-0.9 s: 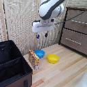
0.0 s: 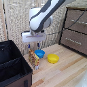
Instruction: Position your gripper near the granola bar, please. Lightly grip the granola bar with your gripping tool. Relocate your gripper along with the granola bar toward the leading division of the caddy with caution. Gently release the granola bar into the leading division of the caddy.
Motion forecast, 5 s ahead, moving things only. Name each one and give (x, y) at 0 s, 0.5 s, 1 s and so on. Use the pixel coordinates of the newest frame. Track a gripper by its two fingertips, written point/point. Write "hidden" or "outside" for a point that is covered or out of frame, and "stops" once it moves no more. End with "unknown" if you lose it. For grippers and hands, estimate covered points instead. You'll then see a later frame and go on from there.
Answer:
yellow granola bar box: (34, 60) (34, 60) (34, 60) (31, 61) (32, 55) (33, 50) (34, 44) (35, 38) (36, 32) (33, 30) (27, 34)
gripper: (38, 46)/(30, 47) (37, 55)/(29, 57) (36, 58)/(28, 59) (35, 59)/(29, 60) (33, 57)/(31, 58) (33, 48)/(31, 49) (36, 42)/(33, 42) (37, 34)/(35, 33) (39, 27)/(36, 26) (37, 27)/(34, 27) (31, 30)/(27, 30)

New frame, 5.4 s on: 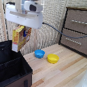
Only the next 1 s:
yellow granola bar box: (21, 38) (14, 46) (12, 57)
gripper: (25, 34)/(21, 33) (18, 41)/(15, 40) (14, 52)/(12, 51)

